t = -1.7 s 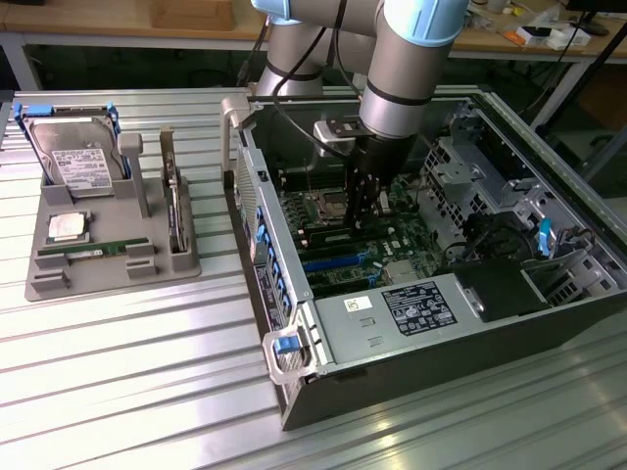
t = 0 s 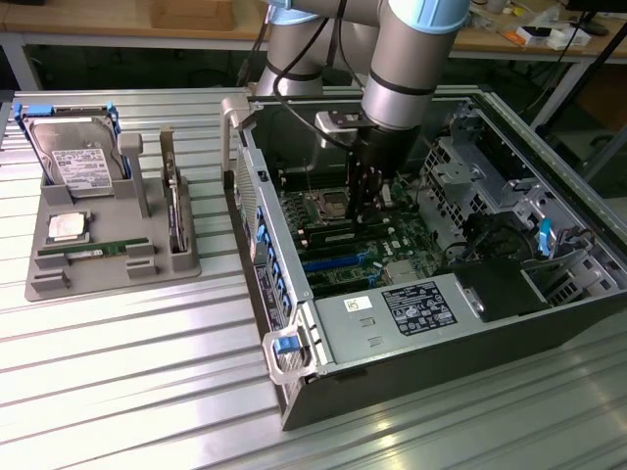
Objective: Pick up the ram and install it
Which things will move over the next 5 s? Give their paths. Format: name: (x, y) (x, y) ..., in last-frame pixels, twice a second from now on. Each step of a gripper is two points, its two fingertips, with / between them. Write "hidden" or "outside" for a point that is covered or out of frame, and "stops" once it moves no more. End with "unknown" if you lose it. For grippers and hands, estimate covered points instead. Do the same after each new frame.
gripper: (354, 219)/(359, 230) (355, 217)/(360, 227) (357, 211)/(363, 222) (359, 208)/(364, 219) (359, 208)/(364, 219) (359, 208)/(364, 218) (361, 213)/(361, 213) stops

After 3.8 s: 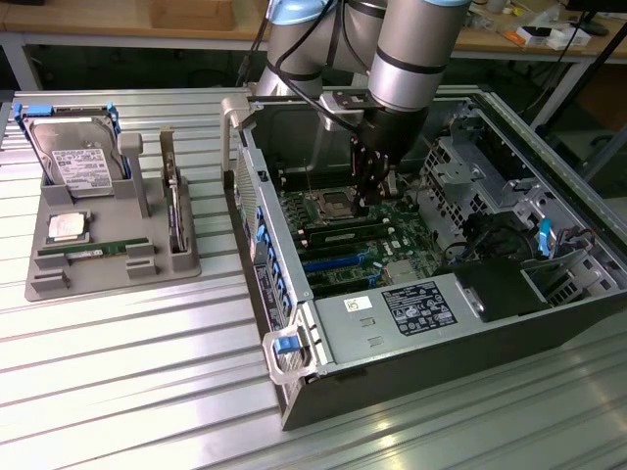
gripper: (361, 213)/(361, 213) (361, 213)/(361, 213) (361, 213)/(361, 213) (362, 213)/(362, 213) (366, 212)/(366, 213) (372, 211)/(372, 212) (381, 210)/(381, 210) (388, 208)/(388, 208) stops

